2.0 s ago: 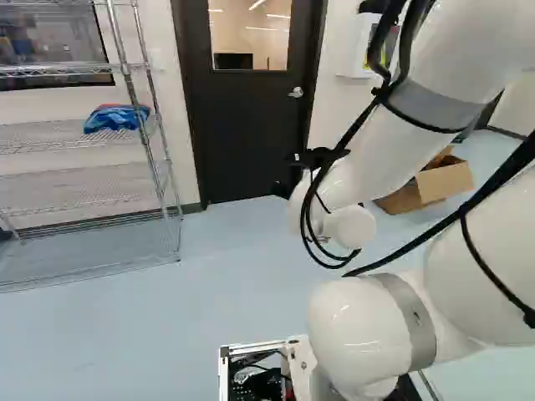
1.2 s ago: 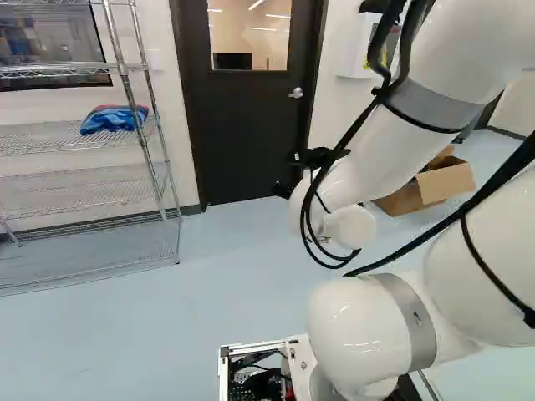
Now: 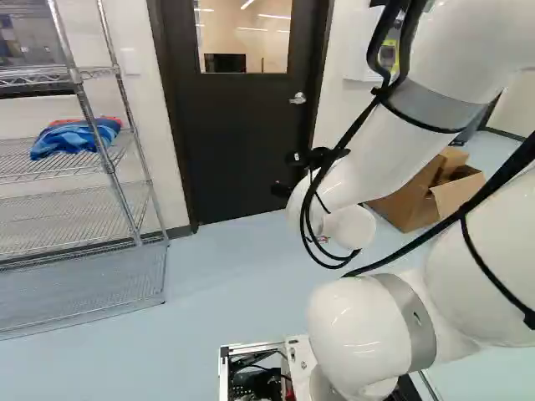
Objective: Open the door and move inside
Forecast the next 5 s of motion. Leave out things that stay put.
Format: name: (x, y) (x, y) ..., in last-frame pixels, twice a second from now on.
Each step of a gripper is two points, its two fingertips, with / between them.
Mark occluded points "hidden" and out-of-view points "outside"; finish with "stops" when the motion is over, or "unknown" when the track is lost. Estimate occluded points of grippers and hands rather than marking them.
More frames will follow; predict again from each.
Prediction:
dark door with window: (241, 104) (222, 109) (201, 114) (191, 118) (181, 122) (180, 123) stops
robot's right gripper: (277, 182)/(313, 180) (277, 182)/(313, 180) (277, 182)/(313, 180) (277, 182)/(313, 180) (277, 182)/(313, 180) (276, 180)/(312, 179) (276, 178)/(311, 176) (275, 166)/(309, 165) (271, 155)/(306, 152) (265, 144)/(299, 140) (259, 135)/(292, 127)

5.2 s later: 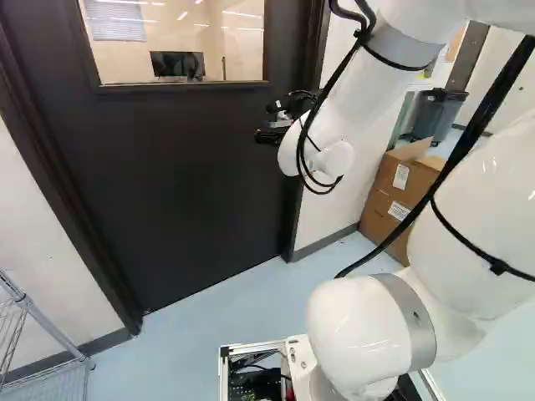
robot's right gripper: (257, 130)/(290, 122) (257, 121)/(289, 114) (256, 119)/(287, 112) (255, 116)/(285, 110) (253, 120)/(282, 114) (252, 129)/(280, 123) (252, 138)/(280, 131) (252, 146)/(279, 139) (252, 150)/(278, 144) (251, 150)/(276, 144) (249, 146)/(273, 141)

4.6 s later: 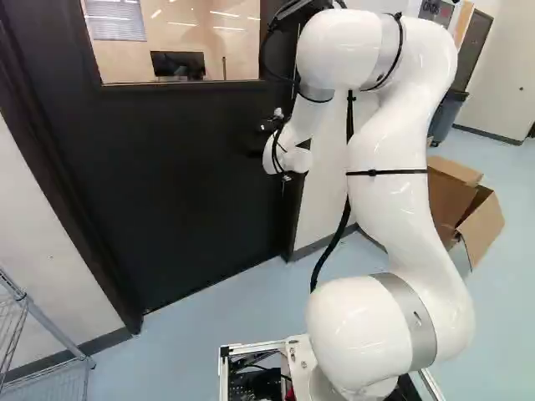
dark door with window: (174, 123) (171, 122) (168, 121) (164, 121) (160, 120) stops
robot's right gripper: (251, 149)/(276, 143) (248, 145)/(273, 140) (246, 140)/(271, 138) (242, 137)/(266, 136) (237, 134)/(261, 134) (234, 132)/(257, 134) (235, 134)/(258, 136) (236, 137)/(260, 138) (238, 140)/(264, 141) (243, 144)/(269, 145) (249, 147)/(276, 148)

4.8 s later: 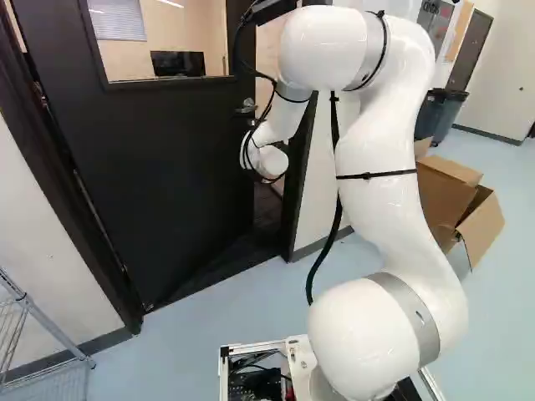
dark door with window: (157, 119) (157, 119) (157, 119) (157, 119) (157, 119) (158, 119) (158, 119) (172, 118) (202, 118) (215, 120) (221, 124)
robot's right gripper: (246, 146)/(273, 147) (253, 149)/(281, 151) (258, 153)/(287, 154) (264, 158)/(294, 158) (272, 163)/(304, 163) (280, 168)/(313, 169) (285, 173)/(320, 174) stops

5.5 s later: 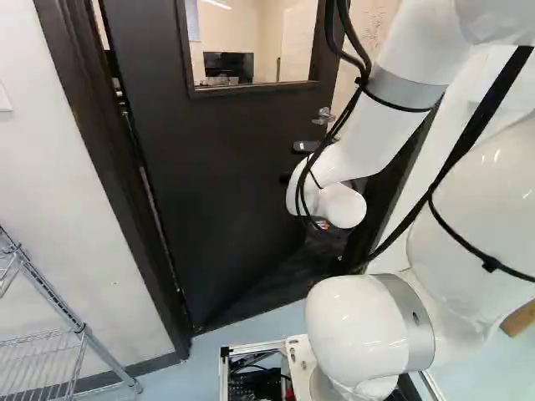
dark door with window: (232, 127) (256, 130) (257, 131) (258, 131) (258, 131) (255, 130) (250, 130) (243, 129) (235, 128) (227, 127) (218, 125)
robot's right gripper: (285, 173)/(320, 174) (285, 173)/(320, 174) (285, 173)/(320, 174) (285, 173)/(320, 174) (283, 172)/(318, 173) (280, 170)/(314, 172) (273, 169)/(306, 172) (264, 169)/(297, 170) (254, 167)/(287, 169) (245, 166)/(278, 167) (235, 164)/(267, 165)

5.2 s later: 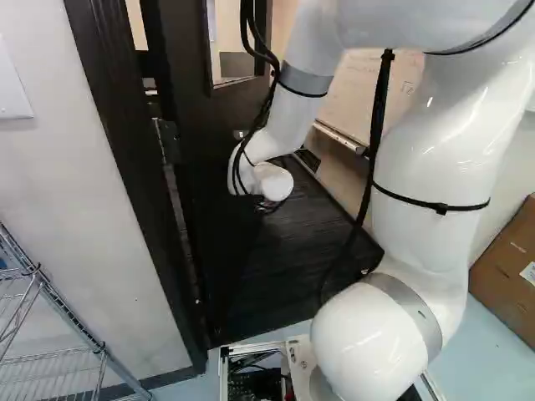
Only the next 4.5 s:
dark door with window: (214, 124) (206, 124) (196, 126) (186, 129) (182, 133) (178, 137) stops
robot's right gripper: (231, 164)/(263, 164) (222, 163)/(254, 161) (214, 161)/(245, 158) (207, 160)/(238, 156) (207, 160)/(238, 156) (207, 160)/(238, 156) (209, 160)/(240, 155) (221, 159)/(252, 155) (226, 159)/(257, 155) (234, 160)/(265, 157)

